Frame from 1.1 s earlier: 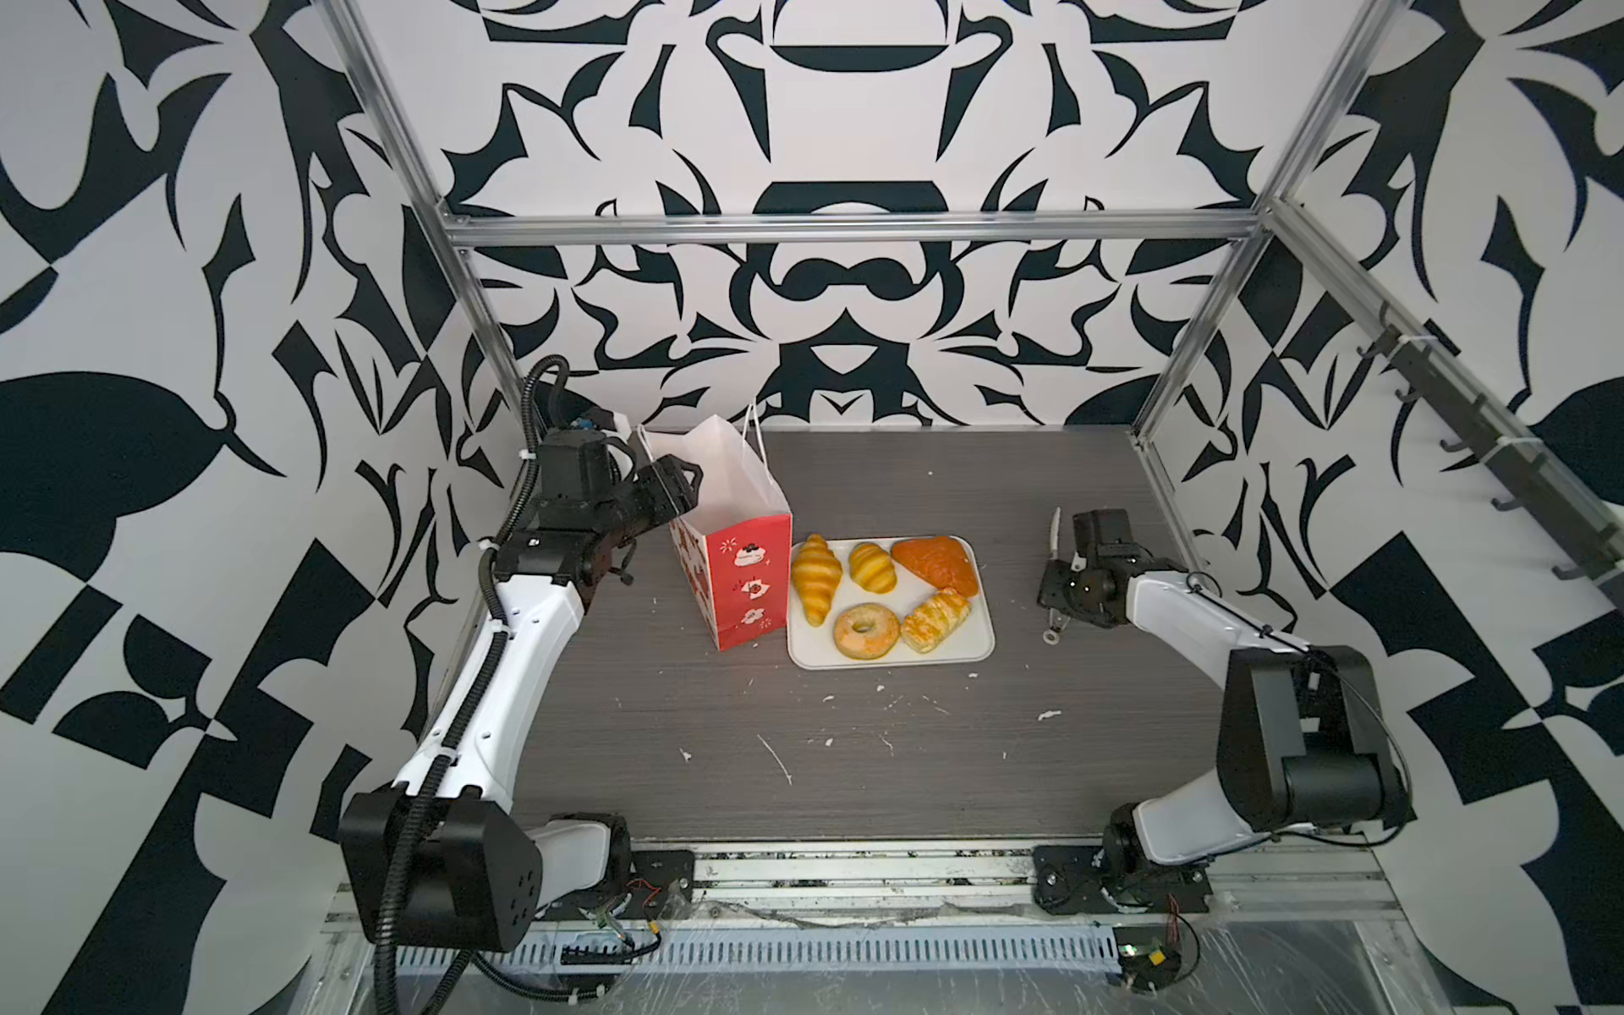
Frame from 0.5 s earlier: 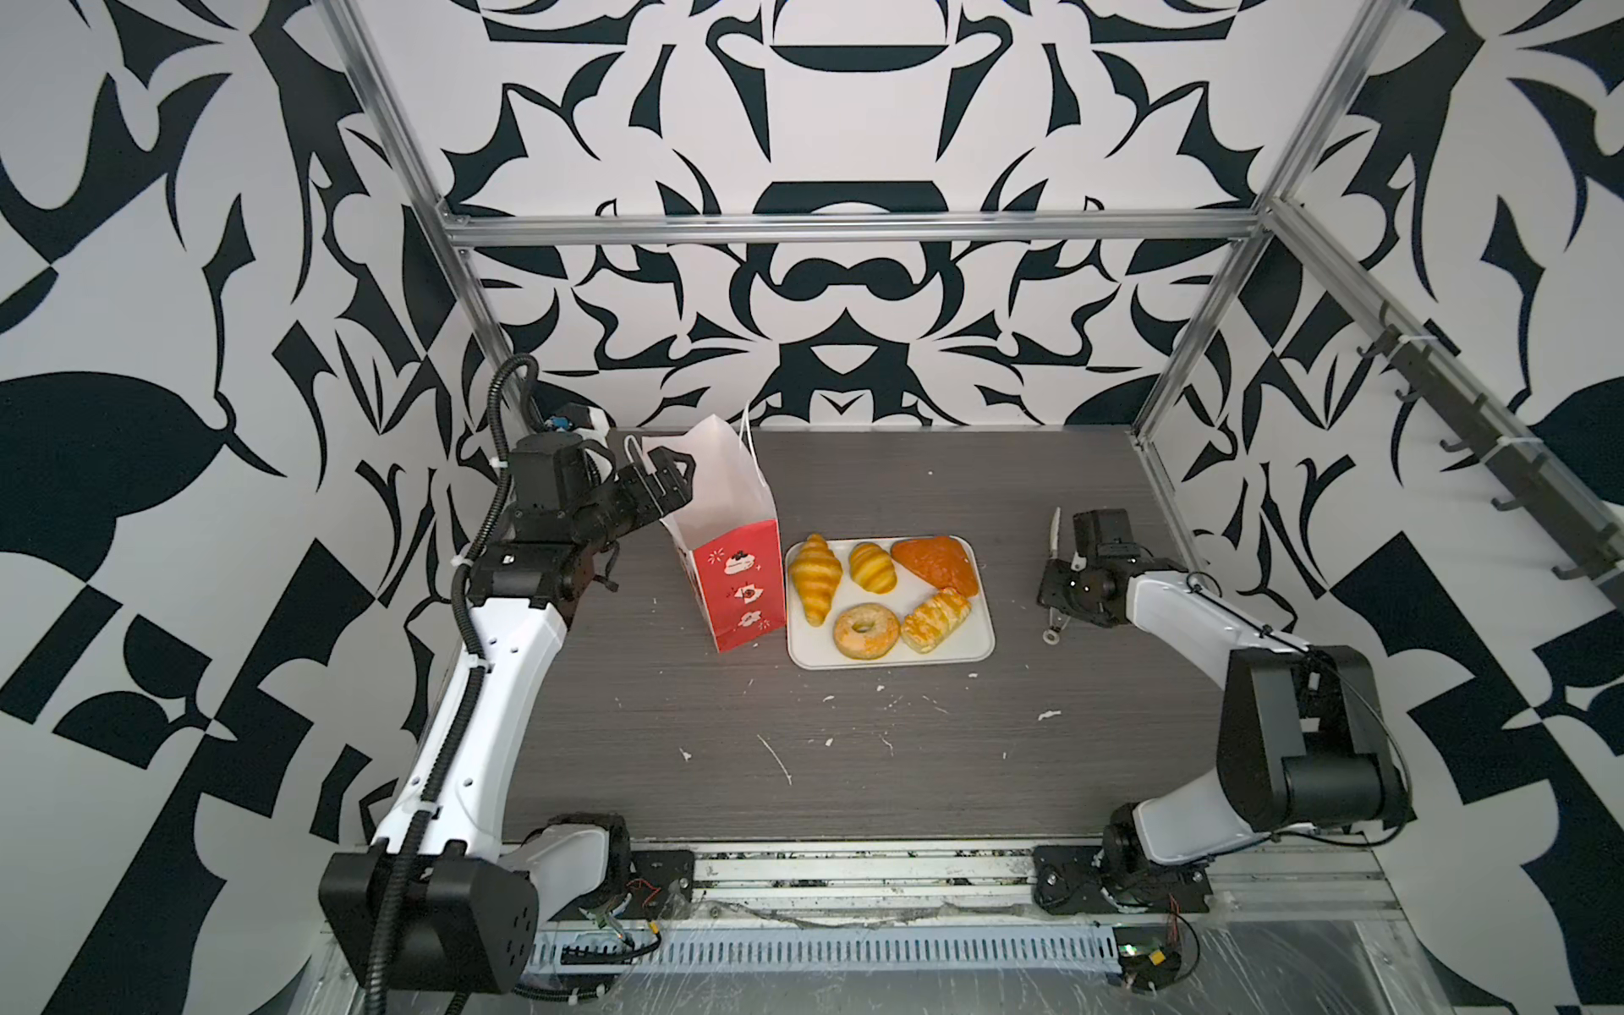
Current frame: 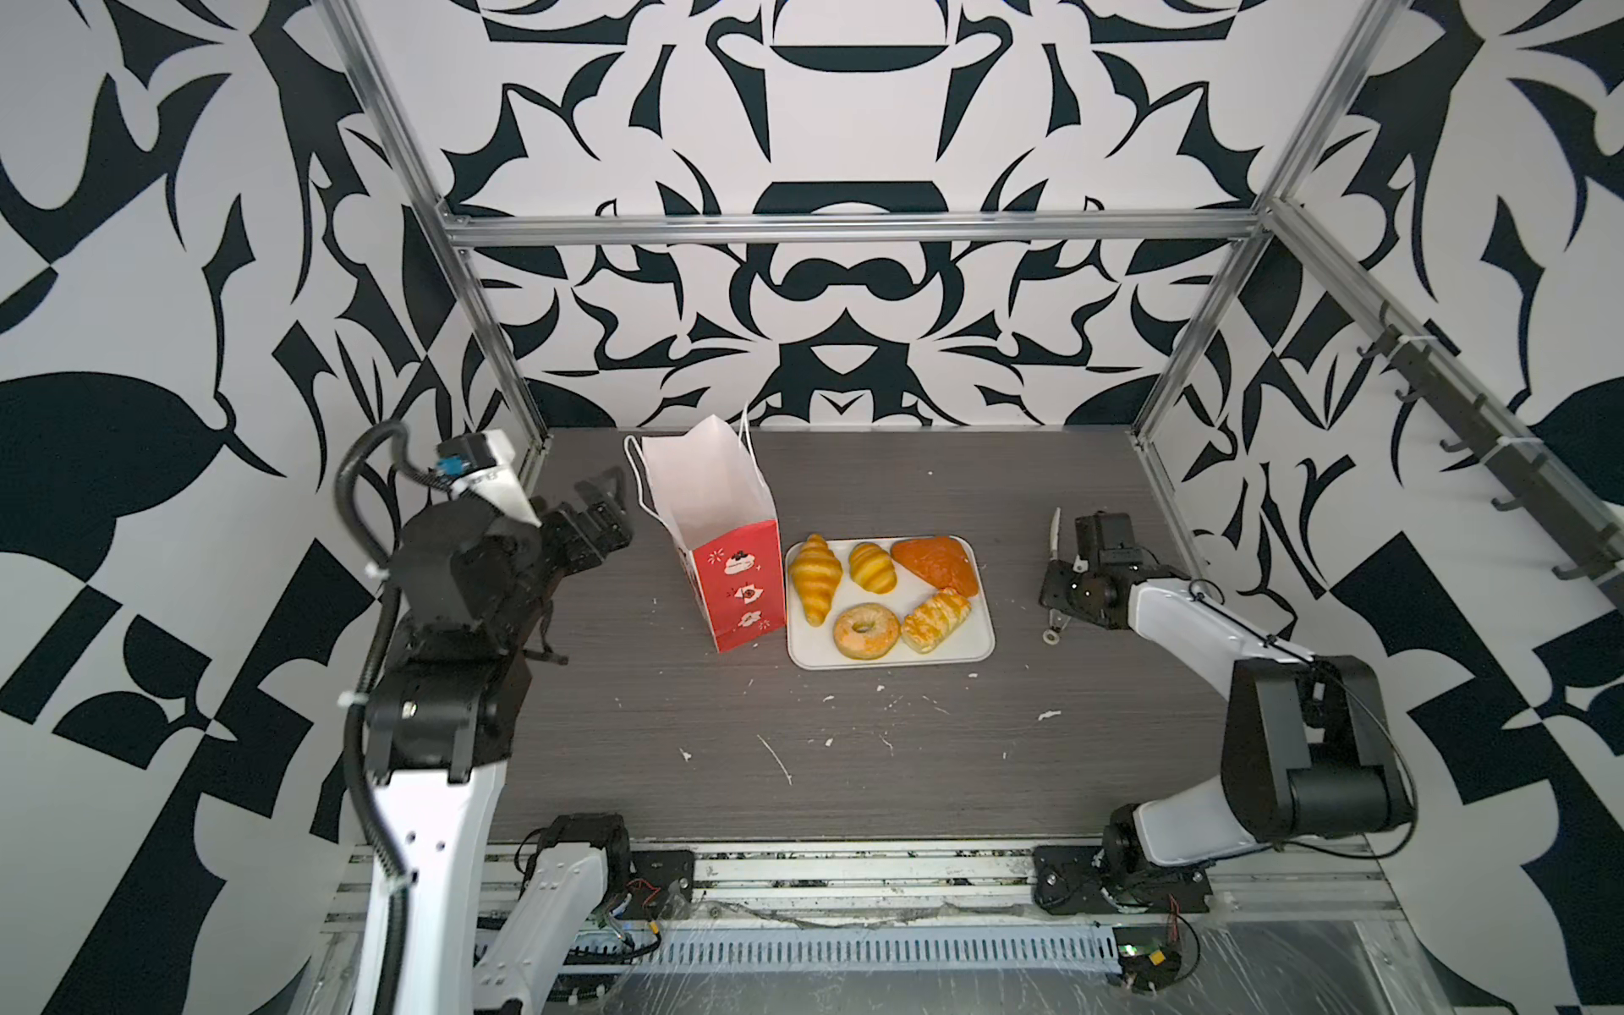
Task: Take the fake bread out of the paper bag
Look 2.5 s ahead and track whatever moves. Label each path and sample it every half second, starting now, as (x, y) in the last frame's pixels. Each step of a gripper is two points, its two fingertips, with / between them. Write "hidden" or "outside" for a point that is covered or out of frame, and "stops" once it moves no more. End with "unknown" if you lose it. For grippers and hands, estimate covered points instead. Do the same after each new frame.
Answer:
robot's left gripper: (542, 499)/(618, 472) (509, 579)/(585, 547) (566, 595)/(632, 578) (577, 587)/(640, 572) stops

